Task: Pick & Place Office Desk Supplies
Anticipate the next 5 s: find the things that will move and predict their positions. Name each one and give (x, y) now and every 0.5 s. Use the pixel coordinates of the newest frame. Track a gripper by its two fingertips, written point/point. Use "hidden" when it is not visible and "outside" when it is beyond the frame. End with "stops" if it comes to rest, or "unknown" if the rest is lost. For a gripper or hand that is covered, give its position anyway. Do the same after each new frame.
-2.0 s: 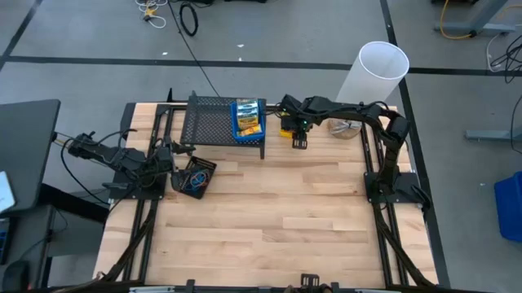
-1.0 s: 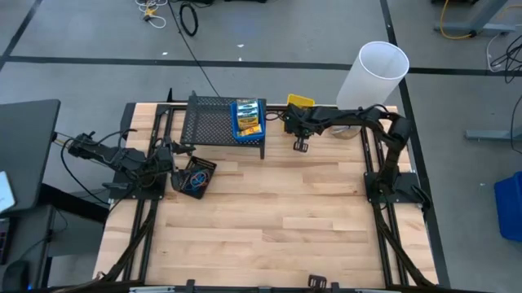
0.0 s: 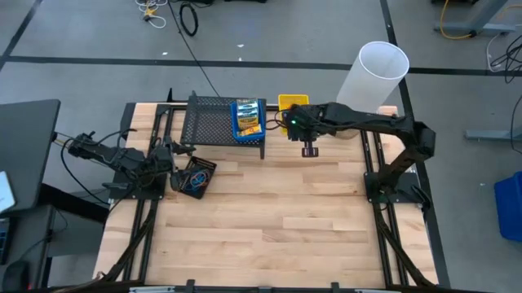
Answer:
yellow basket with scissors: (294, 114) (281, 116) (276, 119) (272, 122) (265, 124) (262, 124) (265, 123) (268, 123) (265, 124) (262, 124) (256, 125)
blue basket with small boxes: (247, 120) (247, 120) (247, 120) (243, 121) (235, 122) (232, 122) (232, 122) (232, 122) (231, 122) (231, 122) (225, 122)
robot's right gripper: (301, 134)/(301, 134) (292, 134)/(292, 134) (288, 136)/(288, 136) (282, 141)/(282, 141) (272, 143)/(272, 143) (271, 144)/(271, 144) (269, 140)/(269, 140) (280, 144)/(280, 144) (273, 143)/(273, 143) (271, 146)/(271, 146) (266, 146)/(266, 146)

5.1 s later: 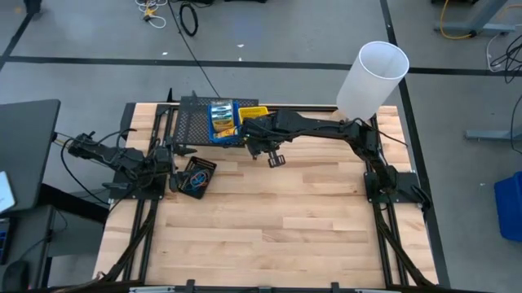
blue basket with small boxes: (223, 122) (217, 123) (211, 124) stops
robot's left gripper: (198, 151)/(200, 169) (198, 151)/(200, 169) (198, 151)/(200, 169) (198, 151)/(200, 169) (198, 150)/(200, 168) (198, 150)/(200, 168) (198, 150)/(200, 168) (198, 150)/(200, 169) (198, 150)/(200, 169) (197, 157)/(195, 177) (198, 158)/(195, 178)
robot's right gripper: (266, 145)/(266, 145) (267, 142)/(267, 142) (260, 145)/(260, 145) (266, 140)/(266, 140) (262, 142)/(262, 142) (259, 142)/(259, 142) (260, 143)/(258, 138) (254, 142)/(251, 134) (244, 141)/(241, 132) (264, 113)/(264, 112) (272, 115)/(273, 115)

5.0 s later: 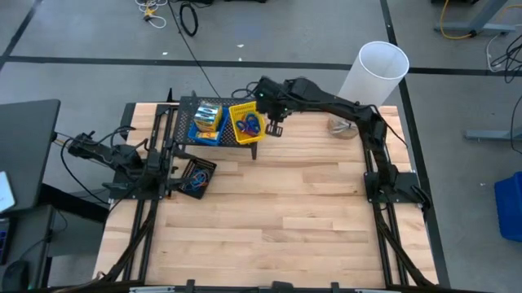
yellow basket with scissors: (247, 123) (242, 124) (240, 123) (239, 123) (236, 121) (238, 118) (235, 117) (233, 116) stops
robot's right gripper: (272, 115)/(273, 115) (261, 128)/(261, 128) (260, 125)/(260, 125) (258, 125)/(258, 125) (253, 123)/(253, 123) (255, 119)/(255, 119) (248, 120)/(248, 120) (251, 118)/(251, 118) (246, 120)/(246, 120) (248, 120)/(248, 120) (248, 116)/(248, 116)

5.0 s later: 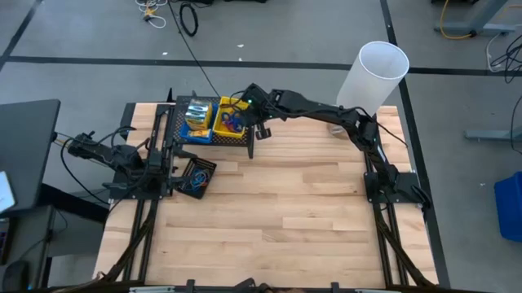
blue basket with small boxes: (199, 121) (199, 121) (199, 121) (199, 121) (199, 121) (195, 121) (184, 119) (181, 120) stops
robot's left gripper: (198, 156)/(196, 176) (193, 140)/(198, 158) (194, 137)/(200, 155) (189, 134)/(193, 151) (188, 134)/(191, 144) (192, 140)/(192, 141) (179, 140)/(179, 140) (175, 142)/(175, 142) (176, 141)/(176, 143) (174, 134)/(174, 141) (174, 132)/(175, 145)
robot's right gripper: (248, 116)/(248, 116) (246, 133)/(246, 131) (265, 164)/(263, 159) (274, 188)/(271, 183) (274, 196)/(271, 190) stops

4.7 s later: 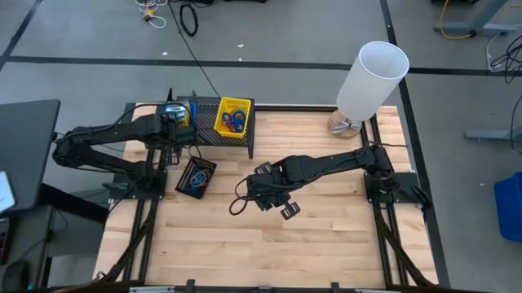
yellow basket with scissors: (232, 117) (232, 117) (232, 117) (232, 117) (232, 118) (228, 119) (222, 122) (216, 121) stops
robot's left gripper: (174, 132)/(174, 142) (173, 133)/(174, 147) (178, 133)/(182, 147) (179, 127)/(181, 143) (184, 130)/(186, 146) stops
robot's right gripper: (272, 199)/(269, 194) (270, 199)/(267, 194) (242, 180)/(240, 175) (236, 142)/(235, 135) (237, 139)/(236, 127) (236, 139)/(235, 132) (231, 140)/(231, 139) (224, 137)/(223, 136) (224, 138)/(223, 136) (218, 135)/(217, 129) (228, 135)/(228, 133)

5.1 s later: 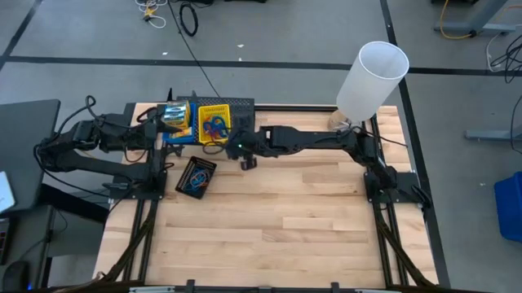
robot's left gripper: (184, 131)/(186, 146) (184, 132)/(186, 148) (184, 132)/(186, 148) (184, 133)/(186, 148) (186, 144)/(186, 158) (201, 149)/(201, 164) (204, 149)/(204, 164) (199, 166)/(198, 181) (208, 179)/(207, 194) (214, 182)/(216, 196) (244, 198)/(242, 213)
robot's right gripper: (234, 137)/(234, 137) (232, 136)/(232, 136) (223, 137)/(223, 137) (234, 145)/(234, 145) (228, 191)/(223, 185) (216, 188)/(211, 181) (216, 182)/(212, 175) (238, 214)/(232, 208) (236, 220)/(229, 212) (274, 206)/(269, 196) (293, 219)/(284, 209)

